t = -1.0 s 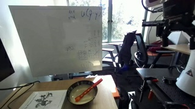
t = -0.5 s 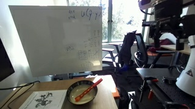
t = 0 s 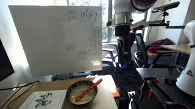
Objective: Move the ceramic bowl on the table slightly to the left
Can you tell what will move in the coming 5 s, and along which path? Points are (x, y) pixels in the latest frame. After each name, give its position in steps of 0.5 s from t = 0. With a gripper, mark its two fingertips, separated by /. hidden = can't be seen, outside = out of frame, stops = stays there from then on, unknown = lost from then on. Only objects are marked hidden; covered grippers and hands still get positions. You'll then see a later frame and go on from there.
dark-rimmed ceramic bowl: (82, 93) (82, 93) (82, 93) (82, 93) (82, 93) (82, 93) (82, 93) (82, 94) (82, 95) (82, 97) (88, 106)
orange plastic utensil: (89, 90) (89, 90) (89, 90) (89, 90) (89, 90) (89, 90) (89, 90) (89, 91) (89, 92) (89, 95) (95, 103)
gripper: (120, 56)/(125, 59) (103, 66)/(104, 70) (103, 66)/(104, 71) (91, 71)/(93, 75) (83, 76)/(85, 80) (77, 81)/(79, 85) (77, 83)/(79, 87) (79, 87)/(80, 89) (80, 88)/(80, 89) (79, 90)/(79, 91) (79, 97)/(80, 97)

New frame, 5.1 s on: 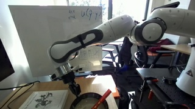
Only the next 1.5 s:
dark-rimmed ceramic bowl: (89, 108) (94, 108) (97, 108) (98, 108)
orange plastic utensil: (97, 105) (103, 108) (109, 108) (110, 108)
gripper: (80, 100)/(81, 100) (81, 107)/(82, 107) outside outside

